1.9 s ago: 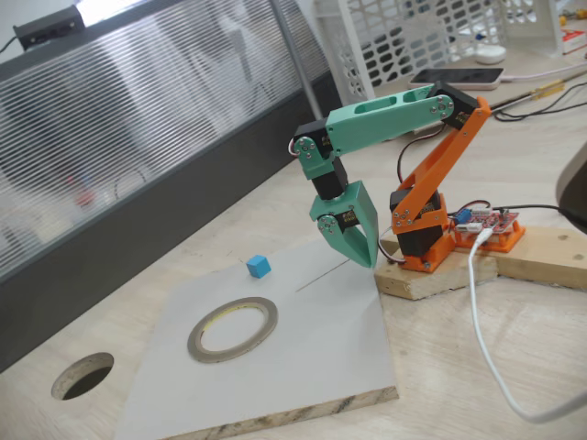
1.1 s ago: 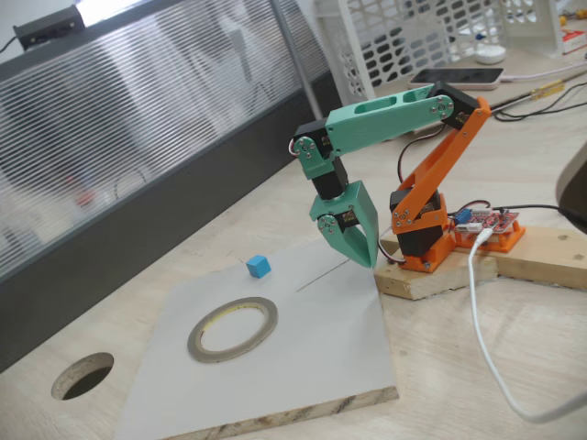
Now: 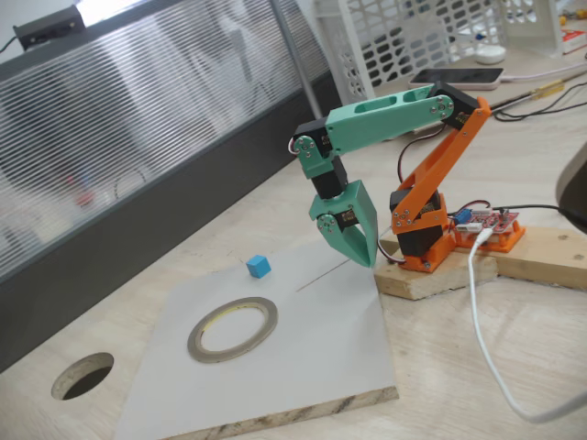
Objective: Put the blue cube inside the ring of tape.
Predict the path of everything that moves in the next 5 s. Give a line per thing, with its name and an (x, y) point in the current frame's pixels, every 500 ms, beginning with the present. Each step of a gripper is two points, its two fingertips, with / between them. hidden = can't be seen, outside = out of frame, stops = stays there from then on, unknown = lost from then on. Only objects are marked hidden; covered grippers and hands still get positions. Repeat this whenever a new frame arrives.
green robot gripper: (369, 266)/(373, 265) (350, 250)/(355, 249) (325, 240)/(330, 238) (289, 236)/(293, 235) (274, 248)/(279, 247) (257, 256)/(261, 255) (247, 259)/(251, 258) (245, 262)/(249, 261) stops

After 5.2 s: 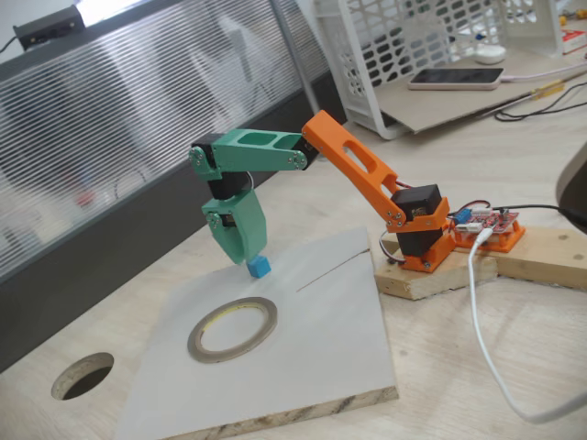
green robot gripper: (238, 264)/(249, 262) (213, 259)/(250, 262) (205, 255)/(250, 262) (209, 258)/(256, 263) (217, 270)/(261, 275) (221, 276)/(264, 279) (228, 283)/(270, 284) (228, 283)/(271, 284) (224, 280)/(268, 283) (221, 278)/(266, 281) (220, 275)/(264, 279)

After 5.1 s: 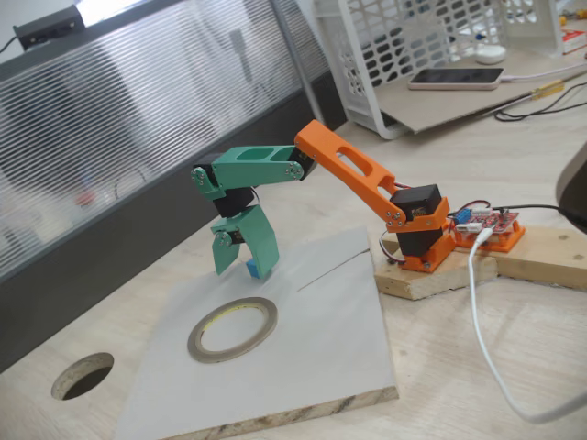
blue cube: (259, 267) (259, 267) (262, 267) (265, 267) (265, 263) (257, 244) (248, 226) (238, 226) (222, 246) (218, 261) (229, 288)
green robot gripper: (219, 275)/(263, 279) (232, 279)/(263, 278) (243, 280)/(263, 278) (248, 280)/(264, 278) (248, 277)/(264, 275) (239, 258)/(256, 256) (230, 239)/(247, 238) (220, 240)/(239, 238) (206, 262)/(228, 258) (205, 277)/(227, 272) (217, 305)/(239, 297)

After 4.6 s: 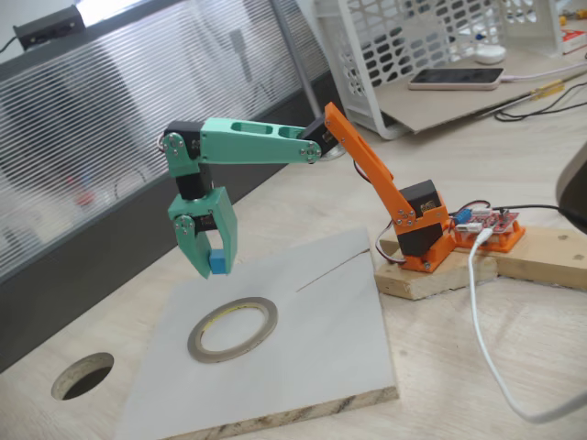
blue cube: (220, 262) (231, 294) (233, 307) (227, 318) (224, 324) (231, 327) (231, 327) (232, 327) stops
green robot gripper: (206, 279)/(228, 273) (220, 312)/(242, 303) (222, 327)/(244, 319) (215, 337)/(238, 331) (214, 343)/(236, 339) (221, 348)/(243, 344) (222, 348)/(244, 343) (223, 348)/(245, 343) (223, 348)/(245, 343) (223, 349)/(246, 342) (225, 349)/(250, 341)

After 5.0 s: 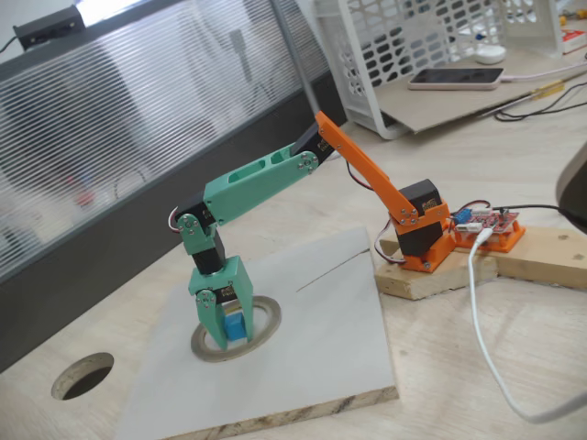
green robot gripper: (225, 349)/(250, 341) (218, 343)/(251, 331) (218, 335)/(254, 324) (209, 297)/(245, 287) (203, 266)/(238, 258) (213, 263)/(238, 257) (222, 256)/(238, 252) (231, 249)/(238, 247) (250, 254)/(253, 253) (284, 252)/(289, 250) (320, 252)/(324, 250)

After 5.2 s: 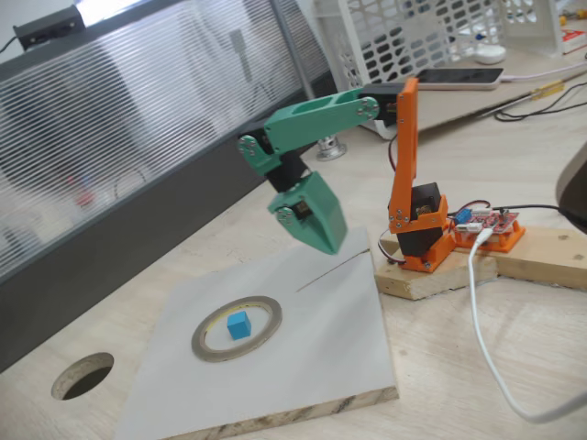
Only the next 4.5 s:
green robot gripper: (332, 255)/(337, 253) (361, 263)/(366, 262) (370, 263)/(374, 262) stops

